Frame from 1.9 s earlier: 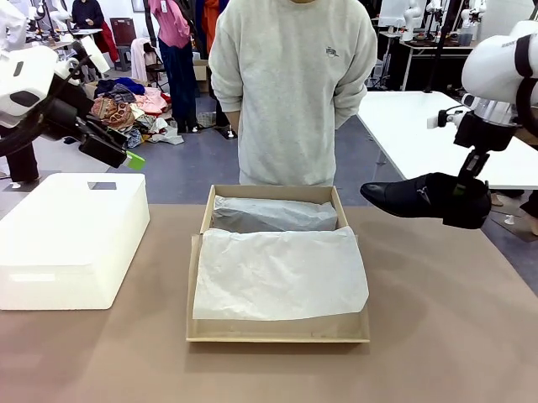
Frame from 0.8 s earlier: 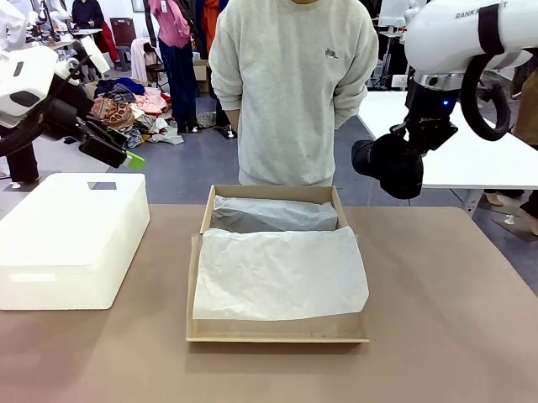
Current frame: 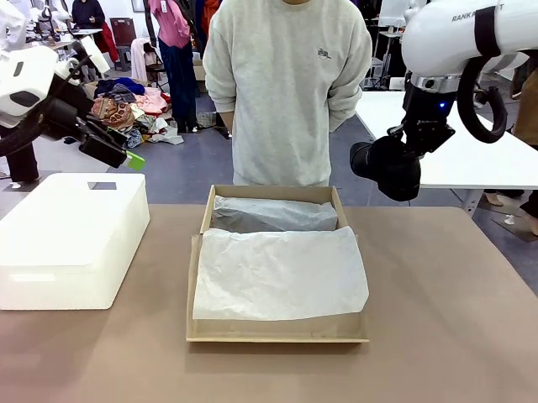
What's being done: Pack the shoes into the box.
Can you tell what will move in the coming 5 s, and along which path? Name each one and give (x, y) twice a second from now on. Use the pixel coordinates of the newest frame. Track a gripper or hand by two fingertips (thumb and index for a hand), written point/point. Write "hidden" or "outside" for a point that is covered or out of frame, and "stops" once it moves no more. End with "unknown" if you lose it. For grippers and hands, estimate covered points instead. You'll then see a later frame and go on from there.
black leather shoe: (388, 166) (376, 157) (351, 156) (323, 160) (324, 159) (324, 158) (313, 169) (301, 181) (294, 188) (286, 194) (266, 202)
robot's right gripper: (411, 168)/(409, 168) (399, 153)/(396, 153) (367, 160)/(365, 159) (332, 166)/(330, 165) (341, 163)/(339, 162) (331, 165)/(330, 164) (297, 177)/(296, 176) (274, 193)/(274, 191) (273, 197)/(273, 196) (270, 200)/(270, 199) (242, 210)/(242, 208)

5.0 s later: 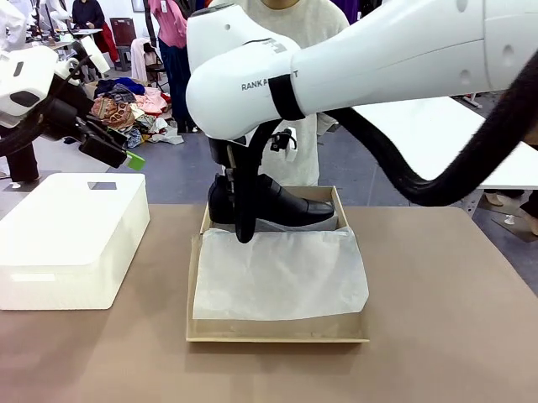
black leather shoe: (266, 202) (267, 202) (269, 206) (272, 213) (272, 222) (272, 233) (272, 240) stops
white tissue paper: (280, 275) (280, 275) (280, 275) (280, 275) (278, 266) (275, 252) (273, 239) stops
robot's right gripper: (242, 210)/(242, 208) (238, 208)/(239, 207) (242, 212)/(242, 211) (245, 220)/(245, 218) (245, 230)/(245, 229) (244, 234)/(245, 228) (243, 217)/(247, 198) (243, 214)/(248, 188) (244, 213)/(248, 187) (275, 178)/(260, 156) (324, 178)/(287, 164)

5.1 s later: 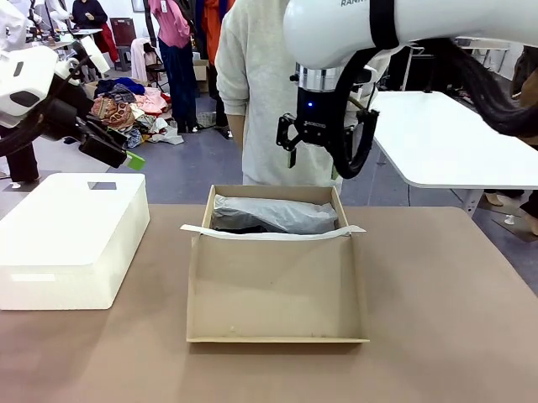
black leather shoe: (272, 240) (272, 240) (272, 240) hidden hidden (277, 213) hidden hidden hidden hidden hidden
white tissue paper: (273, 235) (273, 235) (273, 235) (274, 226) (274, 217) (274, 216) (274, 217) (275, 209) (276, 202) (275, 216) (274, 215)
hand on the left: outside (229, 182)/(222, 189) (240, 179)/(235, 190) (246, 193)/(242, 203) (252, 207)/(249, 216) (264, 201)/(256, 212) (249, 214)/(240, 225) (245, 196)/(242, 207) (240, 179)/(243, 188) (253, 192)/(242, 202) (250, 147)/(246, 159)
hand on the right: outside (339, 200)/(346, 205) (331, 194)/(338, 204) (328, 191)/(334, 201) (324, 188)/(330, 199) (324, 187)/(330, 198) (326, 186)/(330, 197) (321, 181)/(321, 193) (315, 176)/(312, 189) (294, 181)/(305, 204) (309, 153)/(323, 172)
robot's right gripper: (332, 178)/(293, 166) (338, 180)/(297, 169) (339, 177)/(298, 167) (382, 155)/(337, 150) (418, 158)/(383, 164) (429, 170)/(407, 181) (428, 169)/(405, 180) (428, 170)/(408, 182) (438, 168)/(430, 186) (427, 168)/(431, 188) (426, 176)/(430, 188)

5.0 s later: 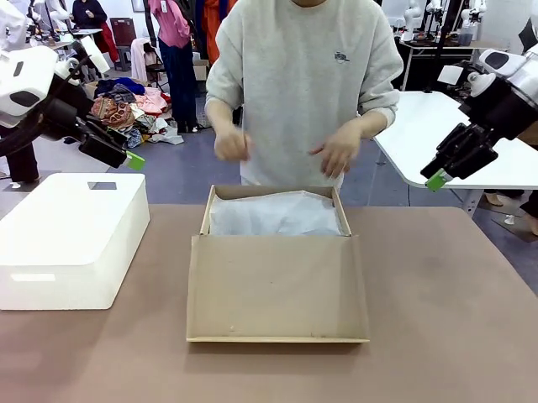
hand on the left: (250, 147)/(246, 159) (243, 167)/(235, 171) (238, 170)/(237, 176) outside outside outside outside outside outside outside outside
hand on the right: (309, 153)/(323, 172) (353, 201)/(361, 204) (338, 194)/(341, 197) outside outside outside outside outside outside outside outside
robot's right gripper: (426, 176)/(430, 188) (423, 182)/(424, 184) (418, 210)/(418, 210) (418, 210)/(418, 211) (416, 215)/(416, 215) (402, 237)/(402, 238) (390, 257)/(390, 257) (390, 258)/(390, 258) (384, 260)/(384, 260) (374, 275)/(374, 275) (364, 281)/(364, 281)

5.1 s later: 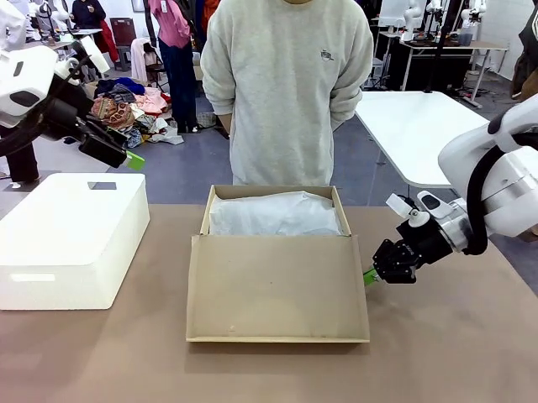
cardboard shoebox with hinged lid: (277, 265) (277, 265) (277, 264) (277, 257) (278, 242) (276, 220) (276, 216) (276, 228) stops
robot's right gripper: (363, 282)/(363, 282) (357, 286)/(357, 286) (350, 289)/(351, 289) (348, 275)/(348, 275) (347, 248)/(347, 248) (345, 227)/(345, 227) (346, 217)/(346, 217) (344, 204)/(344, 205) (343, 209)/(343, 209) (347, 203)/(347, 203) (362, 187)/(363, 189)

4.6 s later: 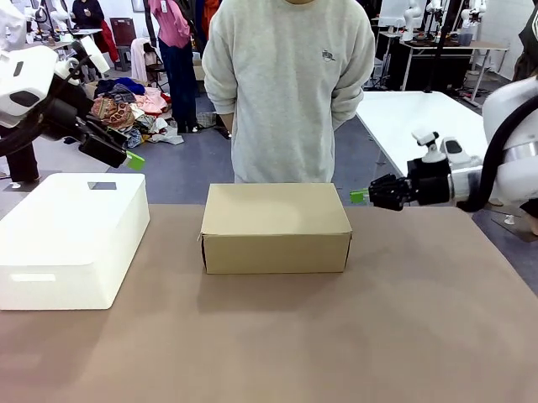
robot's left gripper: (142, 166)/(125, 144) (142, 166)/(126, 144) (165, 144)/(153, 136) (191, 152)/(190, 152) (203, 160)/(203, 160) (201, 158)/(201, 158) (220, 160)/(220, 160) (237, 163)/(237, 162) (254, 169)/(254, 169) (269, 170)/(269, 170) (277, 179)/(277, 179)
robot's right gripper: (350, 199)/(350, 199) (365, 186)/(366, 190) (382, 182)/(380, 192) (386, 170)/(378, 190) (385, 170)/(376, 194) (386, 169)/(377, 194) (392, 157)/(379, 182) (399, 135)/(383, 161) (409, 125)/(391, 153) stops

